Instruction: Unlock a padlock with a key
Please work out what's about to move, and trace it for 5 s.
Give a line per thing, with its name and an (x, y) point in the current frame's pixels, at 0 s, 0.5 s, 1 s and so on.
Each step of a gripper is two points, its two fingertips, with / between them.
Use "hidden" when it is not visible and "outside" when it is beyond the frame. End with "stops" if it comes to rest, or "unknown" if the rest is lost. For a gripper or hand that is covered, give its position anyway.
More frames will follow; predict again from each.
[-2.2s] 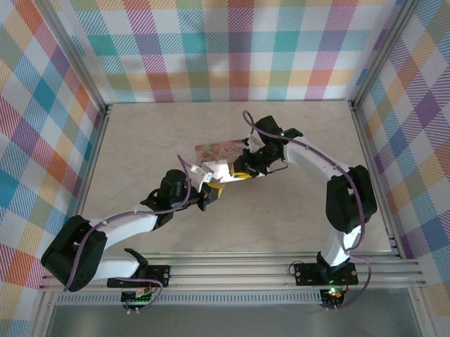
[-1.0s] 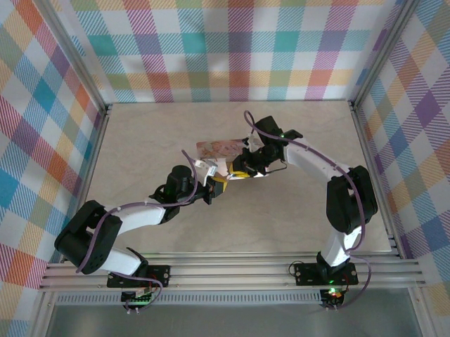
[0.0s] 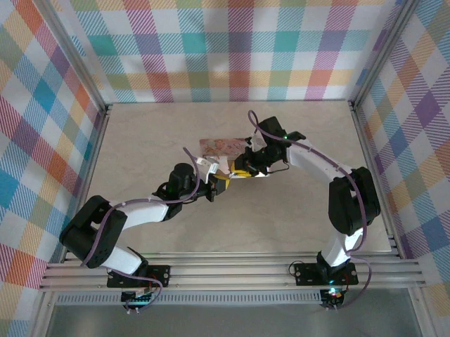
small blue padlock: (233, 173) (233, 174) (234, 174) (236, 173) (235, 173) (235, 174) (237, 175) (238, 175) (238, 176) (233, 185) (233, 187)
small metal key: (229, 177) (230, 177) (231, 178) (233, 177) (232, 177) (231, 177) (234, 178) (236, 178) (236, 178) (231, 188) (230, 191)
robot's left gripper: (229, 179)/(229, 179) (231, 179)/(231, 179) (230, 179)/(230, 179) (233, 178)/(233, 178) (231, 177)/(231, 177) (231, 179)/(231, 179) (235, 180)/(235, 180) (238, 178)/(238, 178) (236, 178)/(237, 178) (232, 189)/(232, 189) (230, 194)/(230, 194)
robot's right gripper: (233, 169)/(236, 171) (235, 170)/(237, 171) (235, 170)/(237, 172) (236, 169)/(239, 170) (236, 169)/(239, 170) (236, 171)/(238, 172) (238, 171)/(241, 172) (239, 171)/(242, 172) (238, 171)/(241, 173) (234, 180)/(237, 181) (231, 184)/(235, 185)

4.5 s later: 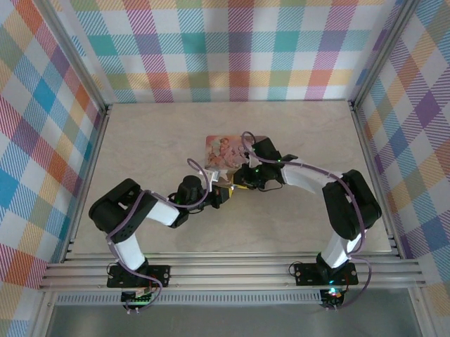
small metal key: (231, 188) (230, 191) (228, 193) stops
robot's left gripper: (232, 189)/(232, 189) (230, 194)/(230, 194) (228, 194)/(228, 194) (228, 195)/(228, 195) (227, 196)/(227, 196) (227, 196)/(227, 196) (223, 194)/(226, 195) (213, 193)/(220, 195) (218, 196)/(222, 195) (222, 194)/(225, 193) (225, 195)/(228, 194)
robot's right gripper: (234, 180)/(237, 181) (231, 184)/(235, 185) (232, 185)/(242, 189) (227, 187)/(238, 192) (226, 183)/(236, 187) (223, 183)/(231, 187) (227, 186)/(230, 187) stops

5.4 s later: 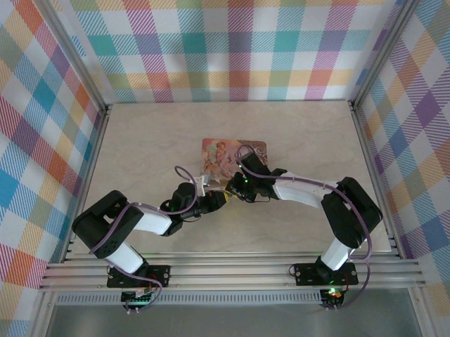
robot's right gripper: (227, 187)/(231, 189) (230, 186)/(233, 188) (233, 187)/(237, 189) (231, 187)/(239, 191) (230, 190)/(239, 196) (231, 192)/(240, 197) (233, 192)/(240, 197) (234, 192)/(237, 194) stops

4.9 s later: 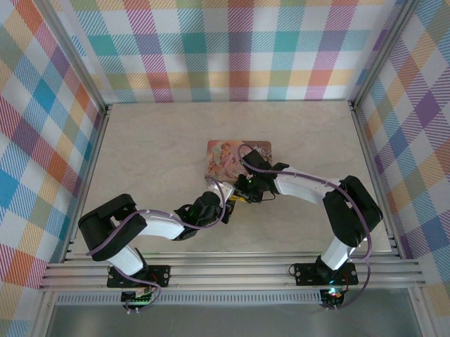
pink illustrated tin box: (239, 164) (239, 164) (243, 163) (247, 163) (249, 162) (249, 160) (248, 157) (247, 155) stops
small blue padlock: (236, 194) (236, 194) (242, 194) (248, 195) (251, 192) (252, 188) (253, 183) (255, 181) hidden hidden hidden
small metal key: (233, 199) (233, 199) (238, 199) (245, 201) (247, 199) (248, 194) (250, 190) (251, 186) (253, 180) (262, 181) (270, 177)
robot's left gripper: (235, 198)/(235, 198) (234, 198)/(234, 198) (228, 191)/(235, 196) (221, 193)/(229, 197) (217, 193)/(225, 197) (214, 192)/(222, 196) (212, 193)/(221, 196) (212, 194)/(220, 197) (210, 194)/(219, 198) (207, 193)/(216, 197) (195, 186)/(208, 189)
robot's right gripper: (234, 191)/(238, 194) (235, 192)/(236, 193) (242, 191)/(243, 192) (249, 192)/(250, 192) (252, 189)/(253, 189) (253, 184)/(254, 185) (254, 178)/(254, 178) (257, 178)/(258, 178) (260, 170)/(260, 170) (267, 175)/(267, 176) (280, 169)/(280, 170)

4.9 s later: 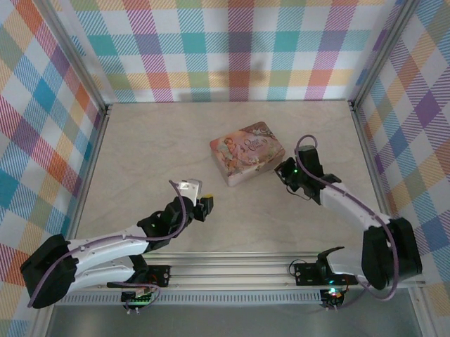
small metal key: (273, 173) (259, 194) (211, 216) (195, 222) (189, 224) stops
robot's left gripper: (198, 190)/(210, 193) (173, 174)/(194, 175) (151, 193)/(177, 186) (139, 203)/(165, 193) (140, 204)/(166, 195) (145, 189)/(172, 186) (157, 154)/(185, 158) (148, 149)/(174, 152) (135, 165)/(161, 166) (142, 171)/(167, 171) (143, 162)/(167, 162)
robot's right gripper: (278, 167)/(279, 168) (261, 186)/(262, 187) (206, 210)/(207, 210) (191, 214)/(192, 214) (189, 216)/(195, 215) (206, 189)/(220, 185) (283, 161)/(311, 161) (309, 162)/(336, 167) (311, 163)/(336, 167) (304, 164)/(328, 167) (306, 157)/(330, 159)

